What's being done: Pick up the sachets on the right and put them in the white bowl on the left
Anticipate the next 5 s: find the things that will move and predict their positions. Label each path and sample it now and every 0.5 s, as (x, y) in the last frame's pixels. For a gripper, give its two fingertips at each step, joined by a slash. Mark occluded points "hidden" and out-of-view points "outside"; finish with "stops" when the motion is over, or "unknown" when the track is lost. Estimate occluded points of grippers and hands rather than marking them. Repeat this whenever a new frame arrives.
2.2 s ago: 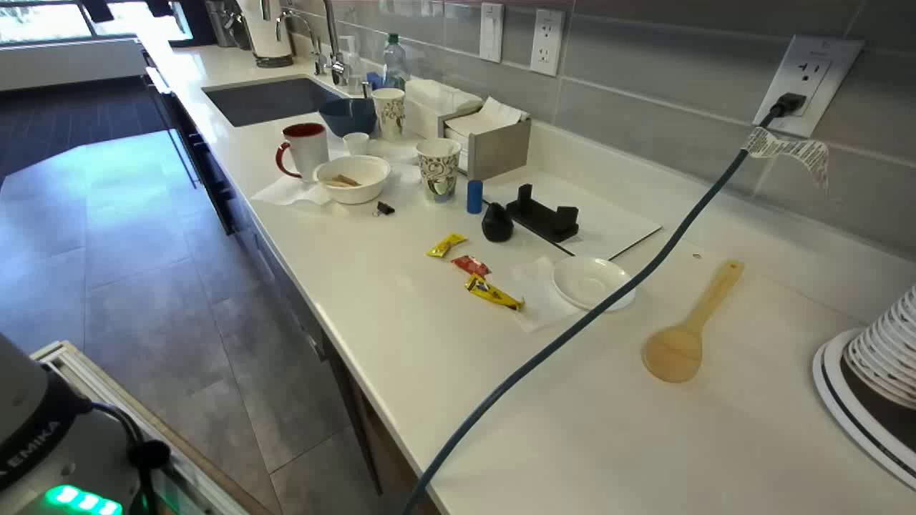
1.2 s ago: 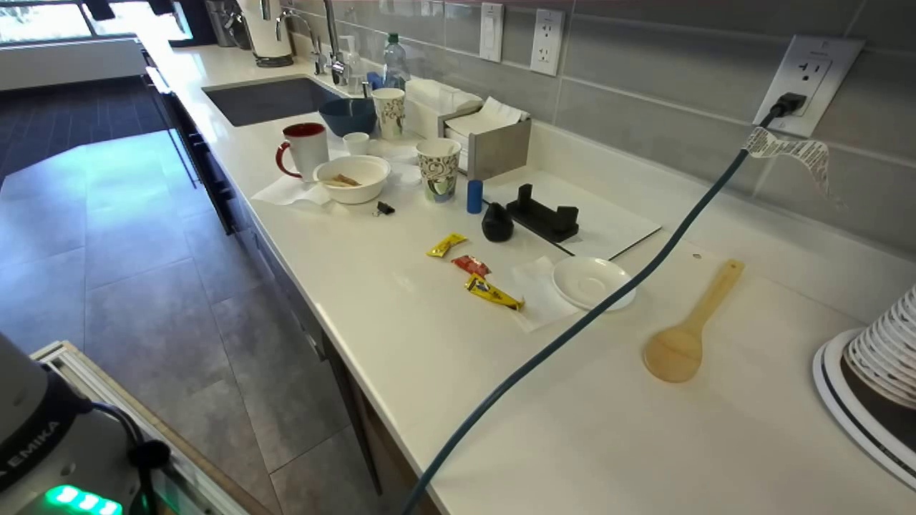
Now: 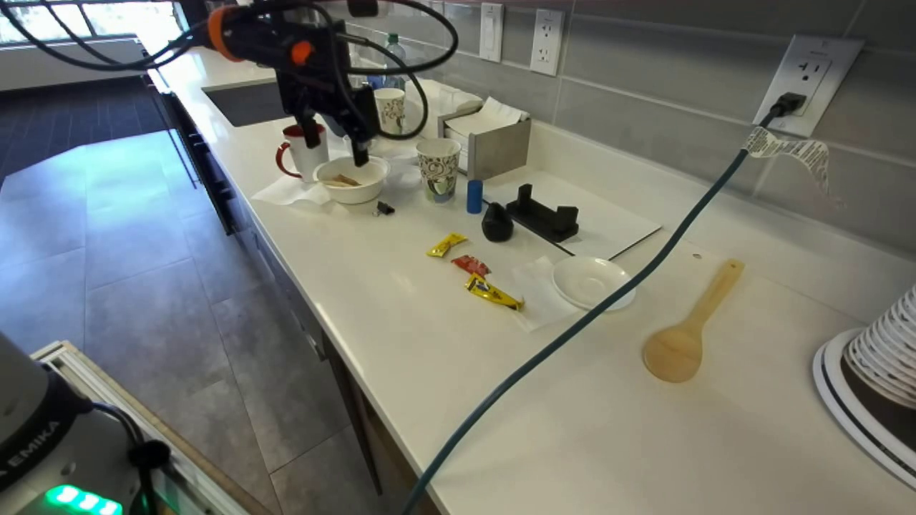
small yellow sachet: (447, 245) (447, 245) (447, 245) (447, 245) (447, 245) (447, 245) (441, 234) (410, 197) (371, 156) stops
gripper: (362, 163)/(319, 147) (395, 194)/(354, 176) (399, 196)/(360, 178) (435, 214)/(397, 197) (453, 235)/(419, 220) (454, 245)/(440, 239) (449, 242)/(449, 242) (410, 199)/(409, 199) (365, 148)/(365, 148) (359, 137)/(358, 137) (365, 149)/(365, 149)

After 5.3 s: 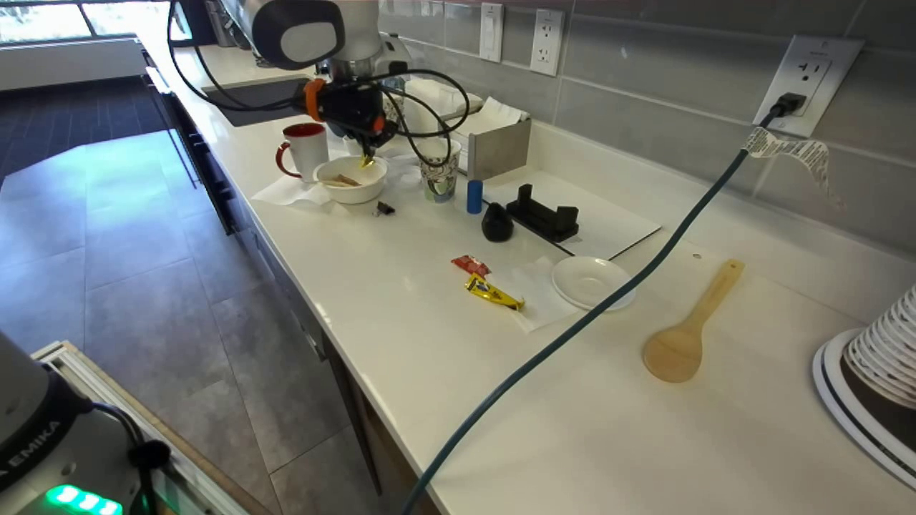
small yellow sachet: (369, 156) (369, 181) stops
long yellow sachet: (494, 293) (494, 293) (494, 293) (494, 293) (494, 293) (494, 293) (494, 293) (494, 293) (494, 293) (497, 283) (498, 265)
gripper: (370, 155)/(370, 155) (386, 164)/(371, 160) (374, 165)/(338, 151) (384, 181)/(352, 155) (423, 232)/(408, 197) (448, 265)/(440, 232) (465, 271)/(463, 237) (477, 287)/(478, 254) (480, 288)/(481, 257) (483, 280)/(483, 259) (484, 266)/(483, 261)

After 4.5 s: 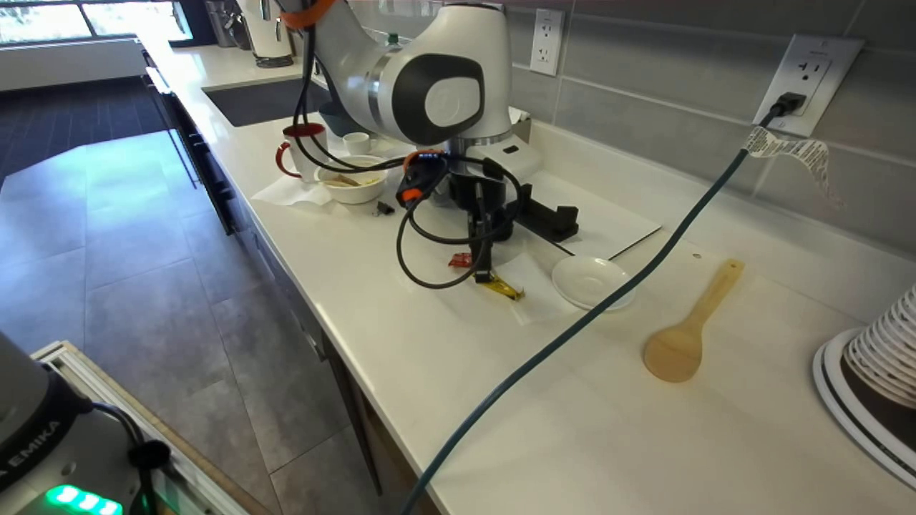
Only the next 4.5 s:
red sachet: (467, 262) (467, 254) (455, 239) (442, 224) (382, 176) (345, 147) (330, 134) (321, 132) (328, 151) (335, 169)
long yellow sachet: (497, 285) (498, 266) (483, 251) (468, 237) (407, 180) (370, 147) (355, 134) (343, 132) (345, 152) (347, 172)
gripper: (483, 281)/(483, 259) (484, 267)/(484, 261) (475, 261)/(475, 261) (454, 239)/(454, 238) (400, 168)/(399, 168) (354, 151)/(354, 150) (340, 139)/(340, 138) (340, 130)/(339, 129) (348, 150)/(348, 149) (358, 161)/(349, 152)

